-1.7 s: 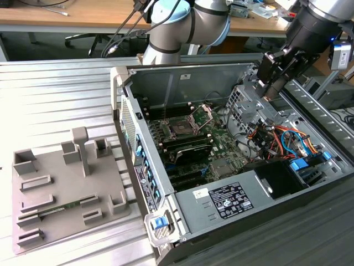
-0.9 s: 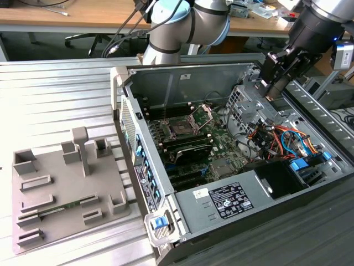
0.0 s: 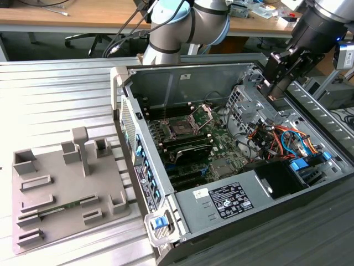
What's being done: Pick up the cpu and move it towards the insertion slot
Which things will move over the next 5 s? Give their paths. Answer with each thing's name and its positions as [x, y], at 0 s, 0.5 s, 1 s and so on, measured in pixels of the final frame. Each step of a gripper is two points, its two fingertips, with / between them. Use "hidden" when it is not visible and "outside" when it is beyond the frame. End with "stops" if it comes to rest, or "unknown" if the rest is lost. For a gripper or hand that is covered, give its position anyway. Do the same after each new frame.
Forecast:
square CPU chip: [276, 94] [277, 94] [277, 94] [275, 94] [274, 94] [274, 95] [271, 95] [269, 95] [267, 95] [264, 96] [261, 96]
gripper: [279, 90]/[265, 93] [280, 90]/[266, 93] [280, 90]/[267, 93] [278, 90]/[265, 93] [278, 90]/[265, 93] [278, 90]/[264, 93] [274, 90]/[261, 93] [272, 91]/[258, 94] [270, 91]/[256, 94] [268, 91]/[253, 94] [264, 91]/[250, 95]

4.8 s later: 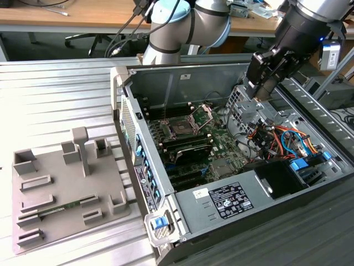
square CPU chip: [262, 96] [259, 96] [255, 97] [252, 97] [249, 97] [246, 97] [244, 97] [241, 97] stops
gripper: [266, 91]/[251, 95] [263, 92]/[248, 95] [259, 92]/[244, 95] [256, 93]/[240, 96] [253, 93]/[237, 96] [249, 93]/[233, 97] [247, 94]/[230, 97] stops

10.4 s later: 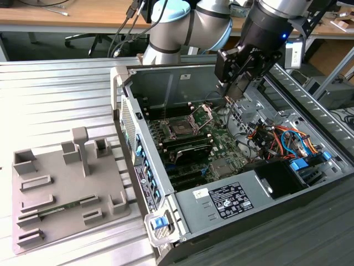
square CPU chip: [233, 94] [231, 92] [230, 91] [229, 90] [228, 90] [228, 89] [227, 89] [227, 88] stops
gripper: [239, 90]/[223, 93] [238, 89]/[222, 92] [235, 87]/[219, 89] [235, 86]/[219, 89] [234, 85]/[218, 88] [234, 85]/[217, 87] [233, 84]/[217, 87] [232, 84]/[216, 86] stops

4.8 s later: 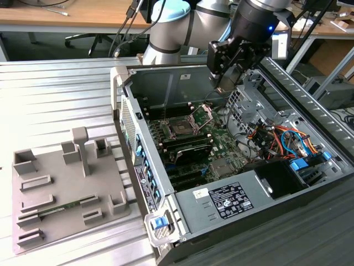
square CPU chip: [225, 86] [225, 86] [224, 85] [224, 84] [223, 83] [223, 83] [222, 82] [222, 81] [221, 80] [220, 79] [219, 78]
gripper: [231, 83]/[215, 85] [231, 82]/[215, 84] [230, 82]/[214, 84] [229, 81]/[213, 83] [229, 80]/[213, 82] [228, 79]/[212, 82] [227, 79]/[211, 81] [226, 78]/[211, 80] [226, 77]/[210, 79] stops

